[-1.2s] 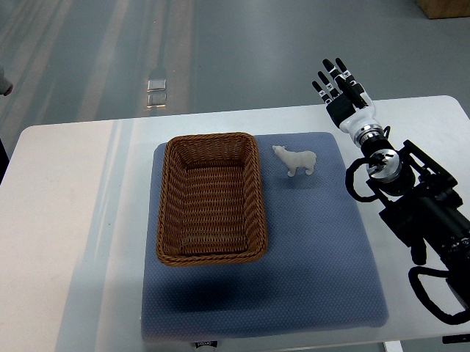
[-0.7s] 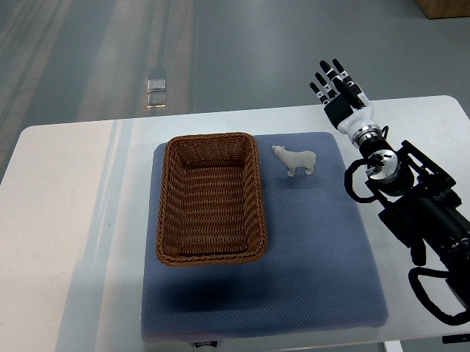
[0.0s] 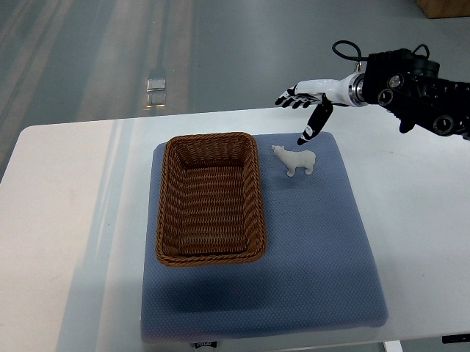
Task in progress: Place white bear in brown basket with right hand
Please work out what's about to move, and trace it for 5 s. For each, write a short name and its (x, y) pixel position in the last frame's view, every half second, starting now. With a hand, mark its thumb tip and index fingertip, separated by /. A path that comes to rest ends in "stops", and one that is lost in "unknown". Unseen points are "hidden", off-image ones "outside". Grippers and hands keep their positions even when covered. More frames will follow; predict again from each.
white toy bear: (295, 160) (295, 160) (295, 160) (295, 160) (299, 148) (308, 92) (286, 79) (199, 137) (196, 170) (203, 181) (206, 190)
black and white robot hand: (300, 143)/(277, 103) (301, 153)/(279, 115) (299, 163)/(280, 128) (295, 173)/(280, 143) (297, 162)/(291, 136) (305, 107)/(301, 75) (283, 96)/(277, 61) (199, 153)/(190, 121) (195, 185)/(188, 157) (208, 193)/(195, 168) (216, 199)/(196, 177)

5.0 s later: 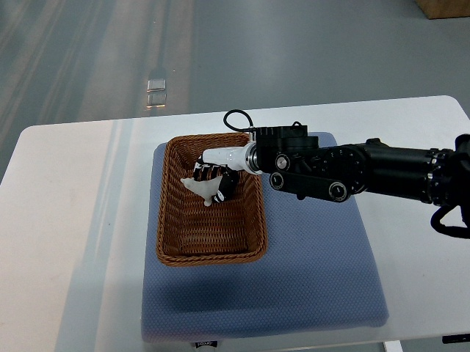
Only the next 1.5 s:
black and white robot hand: (216, 199)/(196, 177) (231, 140)/(223, 105) (256, 87)/(261, 49) (303, 61)/(322, 53)

